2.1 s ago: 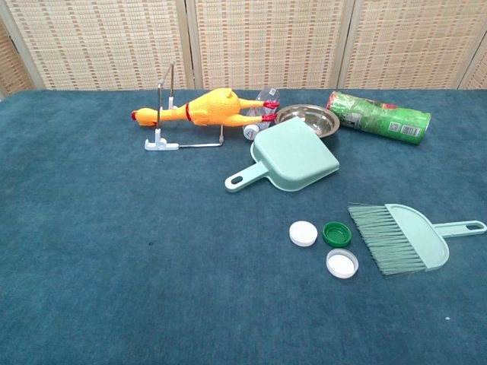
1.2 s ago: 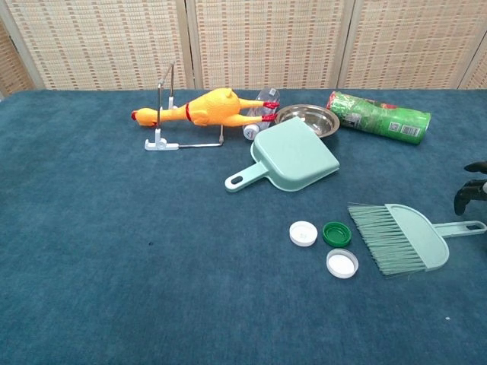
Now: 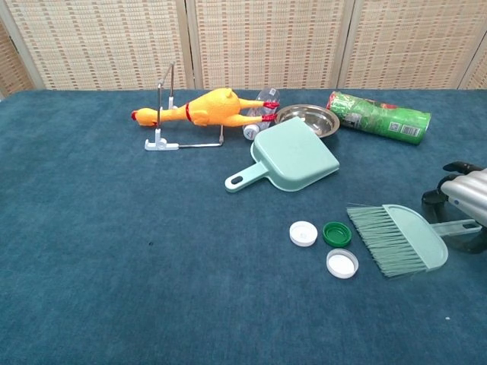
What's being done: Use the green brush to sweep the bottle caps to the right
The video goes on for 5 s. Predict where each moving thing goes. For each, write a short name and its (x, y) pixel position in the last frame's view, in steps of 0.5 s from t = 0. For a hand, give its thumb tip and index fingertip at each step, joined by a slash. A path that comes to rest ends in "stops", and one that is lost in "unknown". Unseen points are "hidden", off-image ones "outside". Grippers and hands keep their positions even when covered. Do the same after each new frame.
mint green hand brush: (405, 239) (411, 215) (377, 212) (337, 222) (356, 236) (409, 214) (479, 193) (447, 169) (345, 179) (327, 211) (382, 199)
white bottle cap: (303, 233) (303, 233) hidden hidden (314, 222) (326, 217) (313, 223) (313, 223) (313, 223) hidden hidden
green bottle cap: (336, 234) (336, 234) hidden hidden hidden hidden hidden hidden (473, 200) hidden (473, 200)
translucent white bottle cap: (342, 263) (342, 263) (342, 263) (342, 263) hidden (364, 260) (355, 268) (355, 268) (355, 268) (355, 268) (363, 270)
right robot hand: (447, 239)/(434, 221) (454, 217)/(442, 198) (416, 199)/(398, 184) (370, 195)/(345, 183) (384, 213)/(361, 199) (437, 195)/(413, 181) (485, 176)/(485, 160) (474, 148)/(467, 130) (381, 157)/(355, 141) (356, 191)/(333, 176) (410, 181)/(386, 166)

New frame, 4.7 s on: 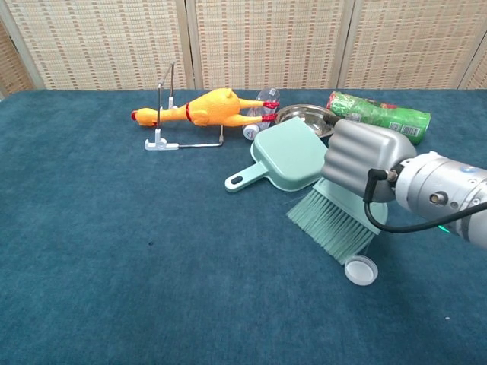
mint green hand brush: (345, 208) (407, 193) (453, 178) (440, 177) (391, 230) (395, 250) (434, 223) (448, 193) (388, 205) (378, 217) (421, 208)
translucent white bottle cap: (361, 270) (364, 271) (364, 271) (364, 271) hidden hidden (387, 250) (384, 258) (383, 262) hidden hidden
right robot hand: (374, 190)/(350, 176) (434, 174)/(409, 160) (472, 155)/(464, 141) (472, 152)/(456, 137) (429, 203)/(401, 189) (425, 226)/(396, 212) (461, 202)/(433, 189) (484, 169)/(458, 156) (424, 179)/(398, 165) (408, 198)/(380, 185) (450, 188)/(423, 176)

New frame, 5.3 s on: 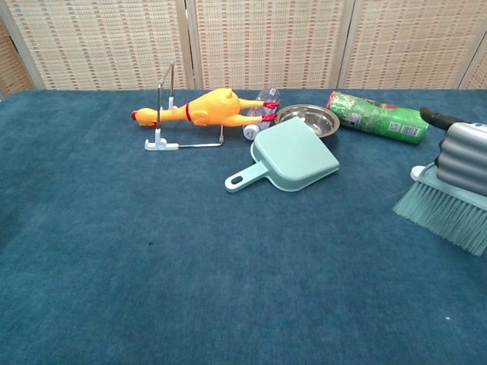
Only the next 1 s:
mint green hand brush: (452, 199) (474, 168) (428, 197)
right robot hand: (482, 178)/(456, 167) (485, 144)/(485, 135) (474, 182)/(457, 165)

